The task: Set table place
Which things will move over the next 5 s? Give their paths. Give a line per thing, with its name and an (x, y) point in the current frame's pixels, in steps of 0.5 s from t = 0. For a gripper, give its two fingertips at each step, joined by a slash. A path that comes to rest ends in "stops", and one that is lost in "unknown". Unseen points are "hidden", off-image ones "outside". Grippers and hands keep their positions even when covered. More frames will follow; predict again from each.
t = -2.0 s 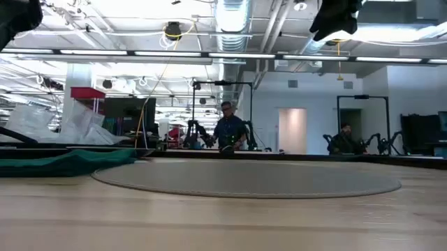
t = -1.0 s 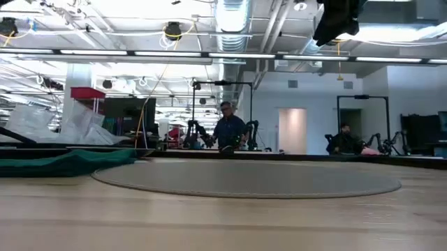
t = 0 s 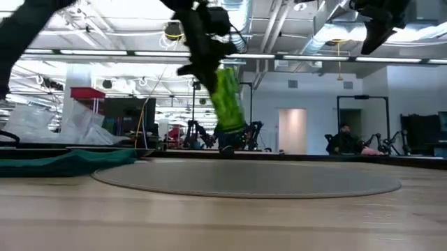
green textured drinking glass: (227, 101) (226, 124) (232, 129) (234, 130) stops
left gripper: (212, 94)/(217, 91) (214, 120)/(220, 116) (226, 109)/(232, 110) (228, 102)/(233, 101) (211, 63)/(217, 61) (189, 3)/(193, 3) outside (115, 9)/(120, 8) (92, 8)/(97, 7) (94, 11)/(99, 8) (99, 14)/(104, 12)
right gripper: (362, 54)/(367, 54) (357, 51)/(364, 52) (351, 56)/(357, 57) (349, 60)/(356, 61) (385, 63)/(390, 65) (407, 89)/(413, 89) outside outside outside outside outside

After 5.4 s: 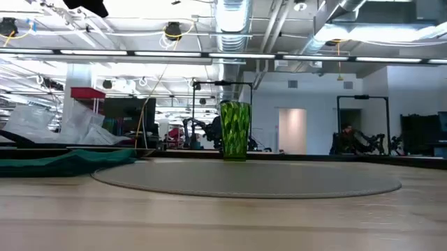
left gripper: (103, 17)/(108, 15) (98, 25)/(103, 23) (98, 25)/(104, 23) (98, 27)/(103, 24) (96, 28)/(102, 25) (96, 29)/(102, 27) (100, 32)/(105, 30) (105, 34)/(110, 31) (111, 32)/(117, 29) (111, 34)/(122, 33) (117, 34)/(128, 32)

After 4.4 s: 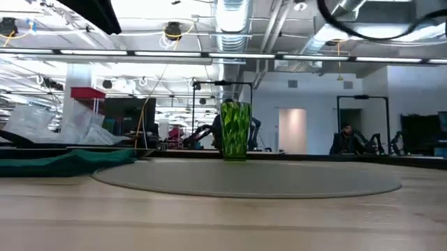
gold table knife: hidden hidden hidden hidden hidden (401, 156) (405, 171) (407, 177) (407, 177) (404, 176) (388, 165)
left gripper: (110, 34)/(120, 33) (117, 34)/(128, 32) (117, 34)/(128, 32) (121, 38)/(131, 35) (120, 38)/(130, 36) (119, 39)/(129, 37) (95, 54)/(101, 52) (85, 58)/(89, 55) stops
right gripper: outside outside outside outside outside (446, 149)/(446, 148) (428, 152)/(445, 152) (421, 168)/(446, 168) (412, 182)/(444, 181) (418, 185)/(441, 184) (412, 170)/(421, 169)

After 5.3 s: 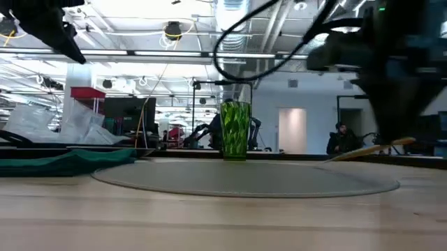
gold table knife: (369, 150) (356, 161) (344, 173) stops
left gripper: (82, 64)/(86, 61) (80, 68)/(84, 65) (78, 72)/(82, 69) (79, 72)/(83, 69) (80, 71)/(85, 68) (82, 72)/(86, 69) (81, 73)/(85, 70) (79, 73)/(84, 71) (78, 74)/(83, 72) stops
right gripper: (386, 146)/(394, 145) (417, 145)/(420, 144) (446, 143)/(446, 143) outside outside outside outside outside outside outside outside

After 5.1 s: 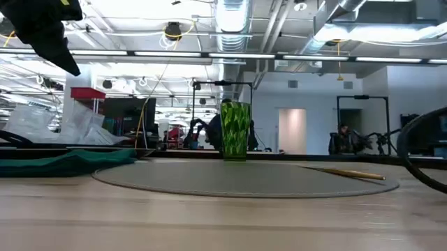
gold table knife: (344, 173) (344, 173) (344, 173) (344, 173) (344, 173) (345, 173) (349, 172) (359, 172) (367, 172) (375, 173) (372, 173)
gold spoon with green handle: hidden hidden (412, 168) (396, 168) (375, 169) (374, 169) (374, 169) (376, 169) (379, 166) (387, 160) (369, 166)
round grey placemat: (246, 179) (246, 179) (246, 179) (246, 179) (246, 179) (247, 179) (252, 179) (262, 179) (272, 179) (280, 180) (277, 179)
right gripper: outside outside (397, 171)/(403, 170) (372, 169)/(378, 168) (338, 165)/(344, 163) (337, 159)/(350, 154) (348, 168)/(362, 166) (358, 169)/(365, 169) (364, 167)/(370, 167) (369, 163)/(375, 162) (349, 167)/(355, 166)

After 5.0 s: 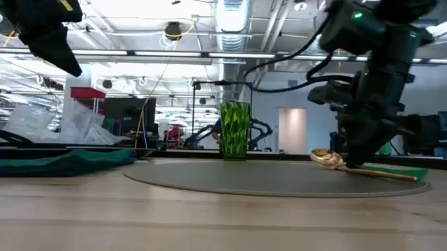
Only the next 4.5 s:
gold table knife: (372, 173) (362, 172) (362, 172) (362, 172) (362, 172) (362, 172) (359, 172) (346, 172) stops
gold spoon with green handle: (369, 166) (370, 147) (404, 158) (430, 166) stops
right gripper: (349, 167)/(355, 166) (355, 146)/(360, 146) (406, 158)/(409, 158) (446, 168)/(446, 168) (446, 172)/(446, 172) (433, 173)/(437, 172) (403, 170)/(411, 169) (344, 155)/(351, 155) (371, 161)/(378, 161) (365, 163)/(371, 163)

